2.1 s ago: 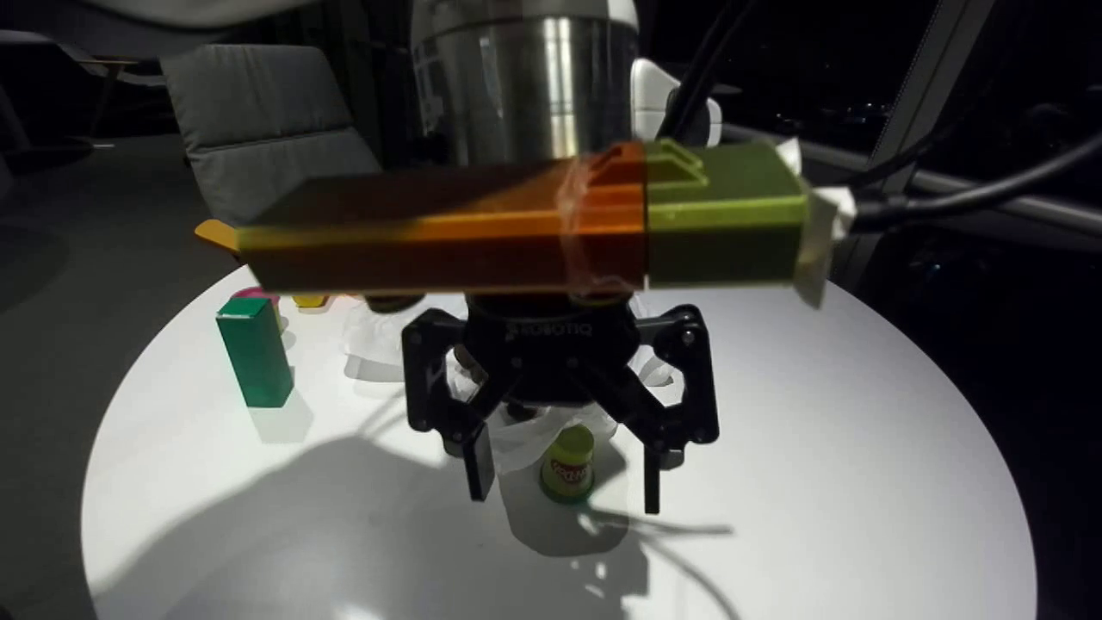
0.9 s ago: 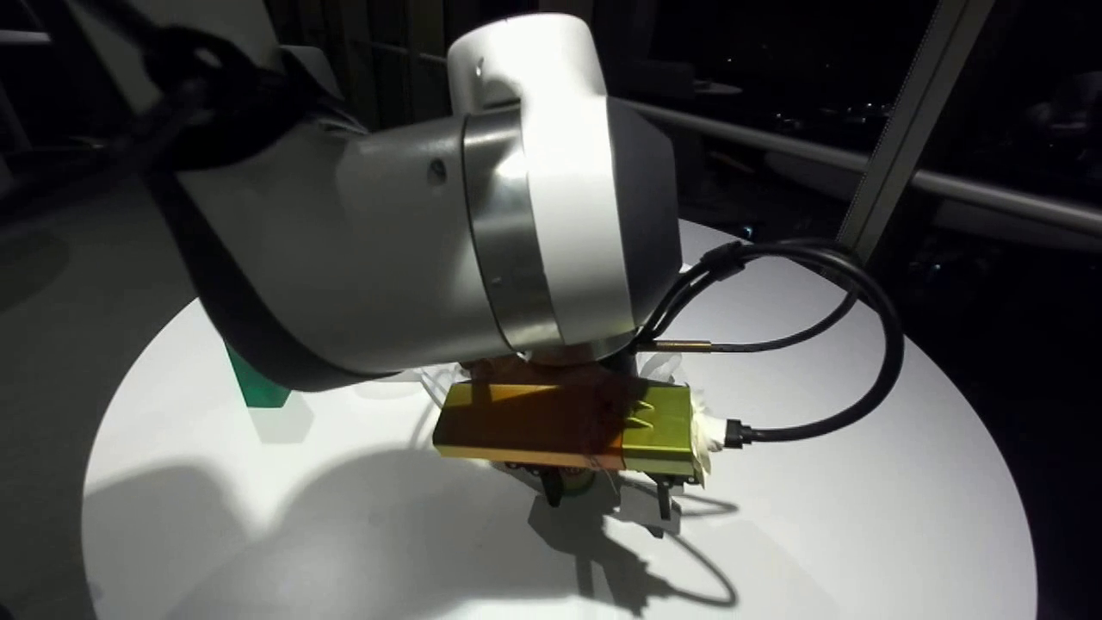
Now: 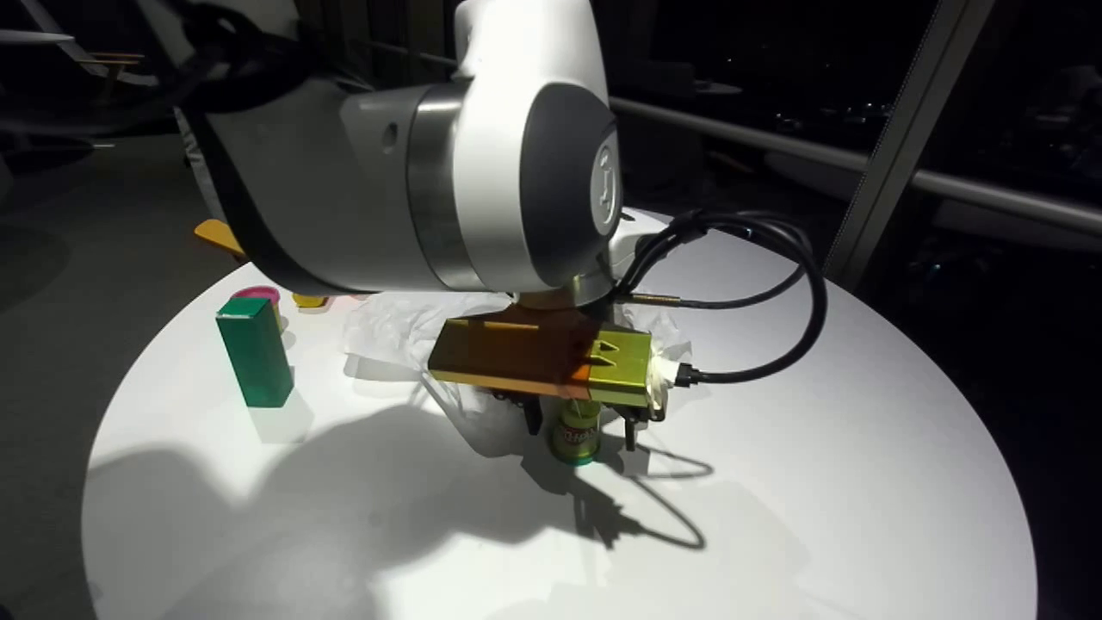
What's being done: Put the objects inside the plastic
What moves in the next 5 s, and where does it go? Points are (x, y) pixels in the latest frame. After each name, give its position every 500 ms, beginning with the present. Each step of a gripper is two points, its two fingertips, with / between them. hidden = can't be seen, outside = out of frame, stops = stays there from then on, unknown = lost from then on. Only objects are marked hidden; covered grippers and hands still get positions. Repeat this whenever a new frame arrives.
green dough tub with teal lid: (577, 431) (577, 431) (582, 433) (603, 434) (631, 434) (585, 326) (536, 290) (570, 261) (577, 293) (574, 306) (580, 310)
gripper: (627, 442)/(538, 430) (628, 422)/(542, 411) (609, 428)/(566, 422) (620, 449)/(580, 442) (671, 469)/(618, 457) (620, 314)/(574, 312) (557, 285)/(519, 283) (589, 255)/(555, 256) (596, 284)/(563, 287) (596, 277)/(552, 282) (593, 229)/(517, 233)

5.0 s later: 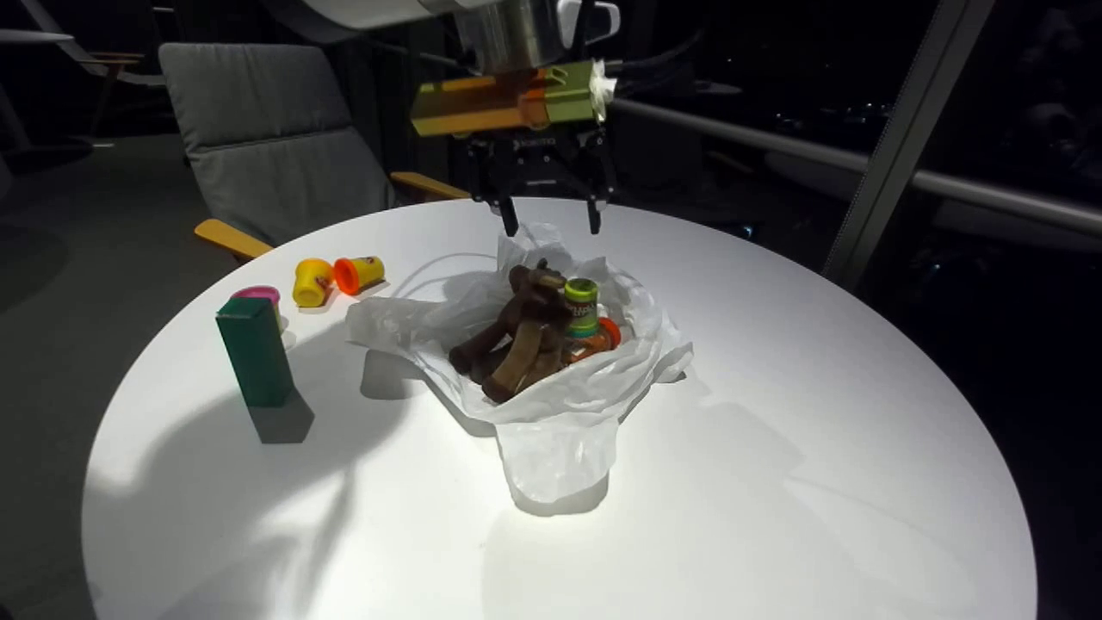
gripper: (593, 229)/(517, 233) (503, 202)/(415, 198) (497, 201)/(405, 197) (487, 195)/(403, 201) (422, 175)/(358, 183) (433, 234)/(387, 223) (430, 238)/(392, 216) (397, 265)/(358, 244) (373, 279)/(329, 260) (368, 288)/(340, 277) (378, 288)/(353, 279)

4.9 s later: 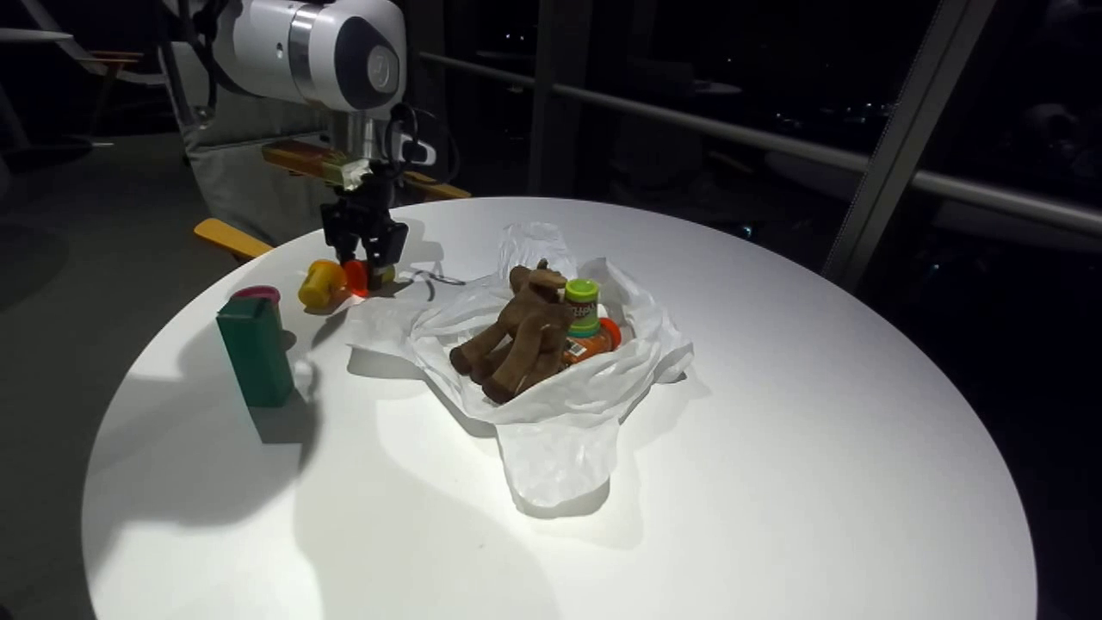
yellow dough tub with orange lid: (369, 276) (401, 242) (421, 238) (459, 283) (496, 305) (494, 319) stops
gripper: (375, 289)/(350, 279) (413, 259)/(388, 253) (422, 244)/(398, 240) (460, 297)/(438, 293) (505, 321)/(480, 317) (521, 318)/(479, 313) (519, 269)/(476, 264) (448, 222)/(405, 214) (389, 245)/(334, 239) (350, 258)/(286, 255) (352, 278)/(287, 277)

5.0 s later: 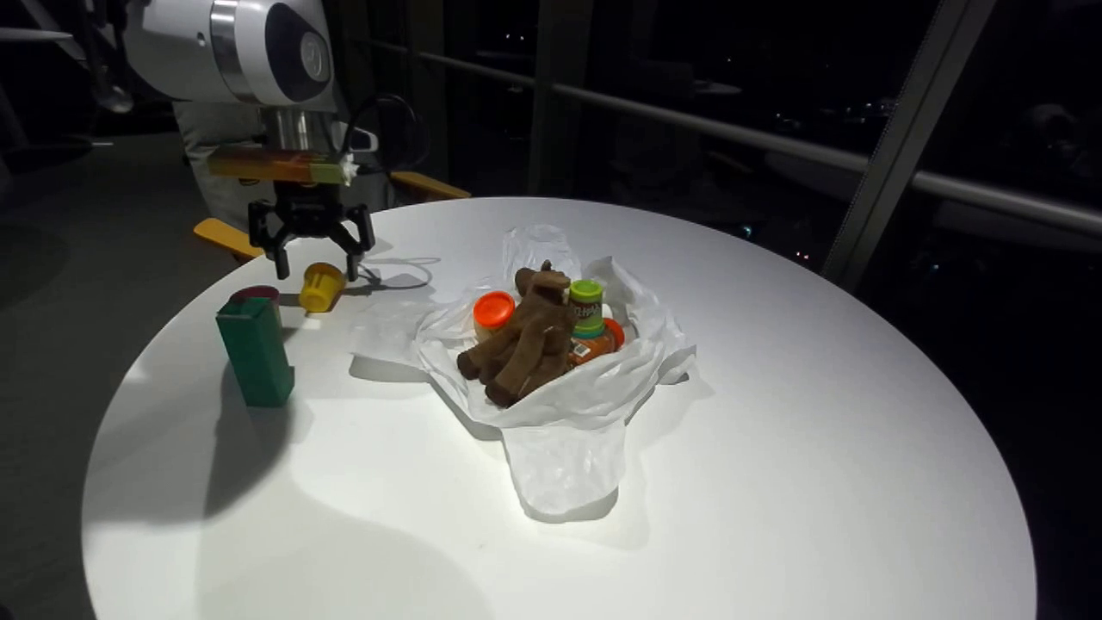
yellow dough tub with yellow lid: (322, 288) (323, 288) (343, 288) (408, 256) (473, 225) (530, 275) (541, 294) (532, 293) (522, 293) (491, 293) (387, 318)
gripper: (352, 278)/(287, 277) (370, 293)/(310, 296) (368, 291)/(336, 294) (427, 267)/(400, 270) (502, 221)/(476, 226) (566, 283)/(540, 287) (574, 305)/(548, 307) (581, 298)/(536, 302) (579, 296)/(536, 299) (548, 205)/(506, 215) (492, 164)/(448, 177)

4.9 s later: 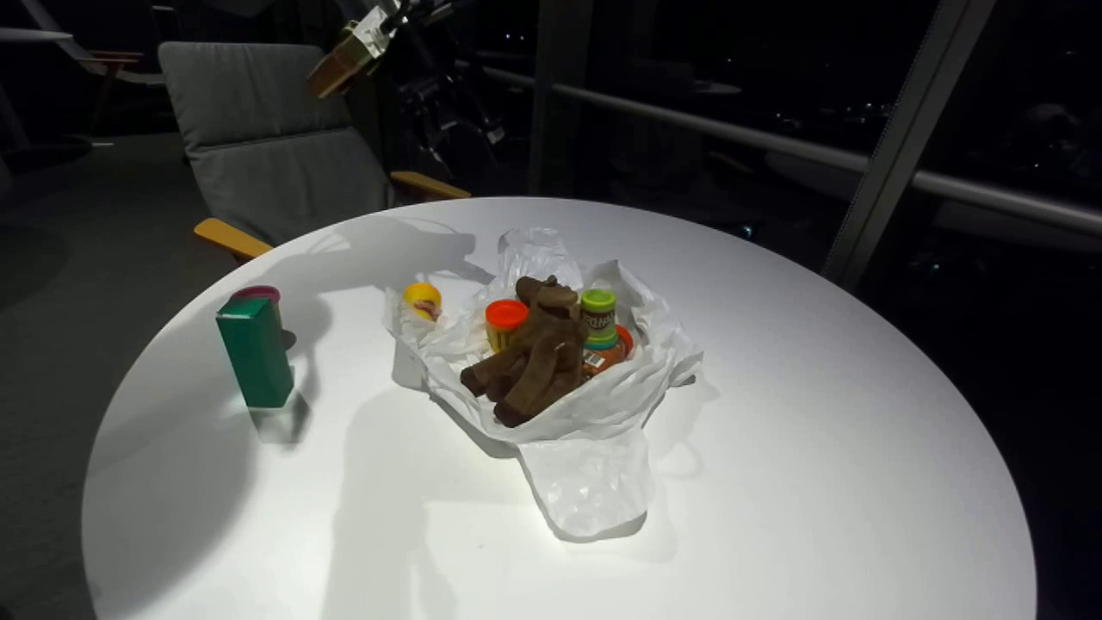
yellow dough tub with yellow lid: (422, 307) (293, 349) (267, 361) (250, 372) stops
gripper: (503, 160)/(461, 174) (464, 188)/(411, 195) (421, 225)/(358, 221) (366, 247)/(296, 232) (314, 267)/(241, 256) (315, 285)/(249, 287) (312, 280)/(246, 283) (310, 284)/(239, 274) (291, 294)/(217, 279) (274, 319)/(198, 306) (280, 329)/(242, 326)

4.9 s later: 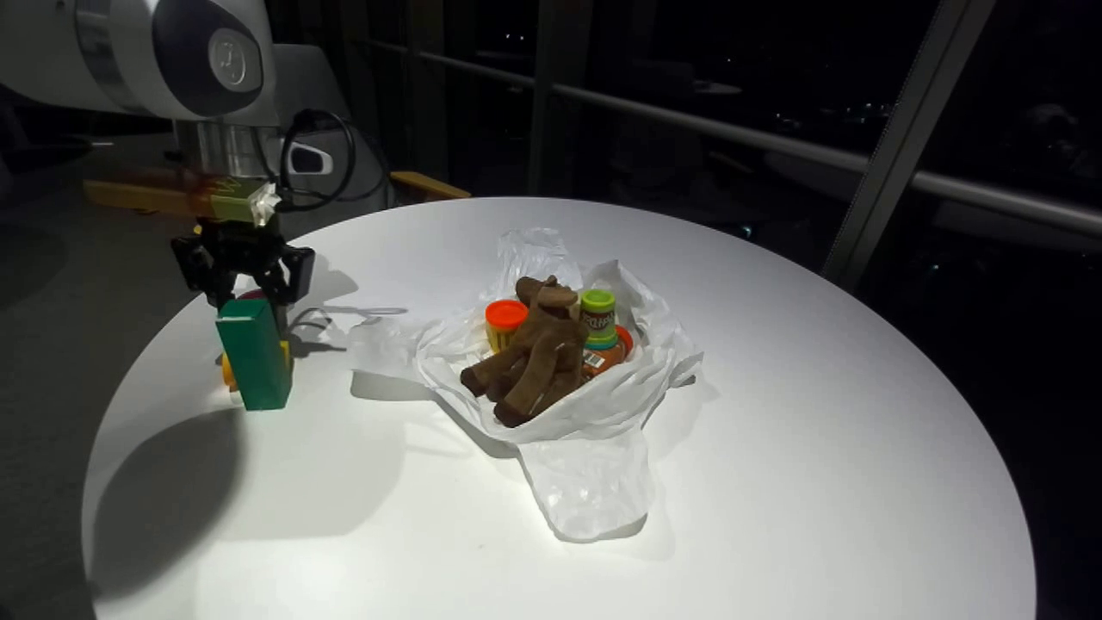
yellow dough tub with pink lid: (257, 315) (290, 306) (308, 317) (320, 314) (319, 316) (318, 317) (320, 312) (306, 315) stops
gripper: (279, 330)/(231, 325) (283, 325)/(267, 325) (353, 277)/(348, 277) (375, 253)/(361, 252) (353, 264)/(320, 252) (355, 286)/(335, 254) (347, 291)/(334, 256) (314, 306)/(307, 272) (323, 326)/(324, 291) (290, 323)/(294, 286) (270, 331)/(273, 293)

